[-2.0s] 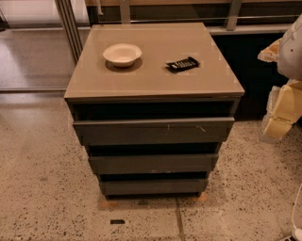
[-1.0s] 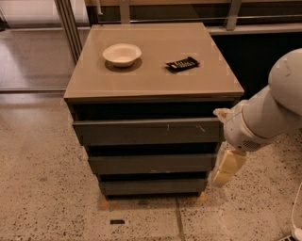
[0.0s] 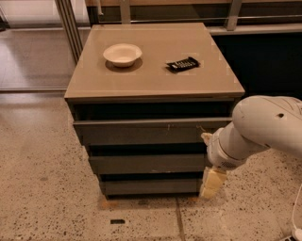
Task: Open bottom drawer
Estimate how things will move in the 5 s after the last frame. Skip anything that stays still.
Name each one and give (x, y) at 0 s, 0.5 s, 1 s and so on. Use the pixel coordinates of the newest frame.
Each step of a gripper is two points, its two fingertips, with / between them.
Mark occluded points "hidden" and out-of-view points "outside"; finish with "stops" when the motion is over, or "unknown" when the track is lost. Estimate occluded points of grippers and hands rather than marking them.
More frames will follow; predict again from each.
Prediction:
robot gripper with yellow fingers: (201, 136)/(204, 198) (196, 155)/(199, 214) (190, 170)/(192, 222) (185, 179)/(187, 227) (185, 183)/(188, 231) (185, 189)/(187, 235) (184, 191)/(185, 235) (182, 190)/(184, 233) (181, 185)/(182, 228) (179, 180)/(178, 221) (178, 176)/(176, 213)

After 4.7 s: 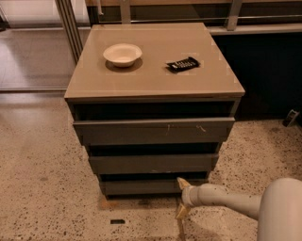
gray bottom drawer: (154, 185) (154, 185) (154, 185) (154, 185) (154, 185) (154, 185) (154, 185) (154, 185) (154, 187) (153, 190) (153, 192)
robot gripper with yellow fingers: (178, 178)/(177, 218) (178, 175)/(176, 211) (178, 174)/(175, 207) (178, 174)/(174, 206) (178, 174)/(174, 204) (178, 175)/(174, 206) (177, 176)/(174, 208) (178, 176)/(175, 210) (179, 178)/(176, 213) (181, 183)/(179, 217) (181, 186)/(182, 221)

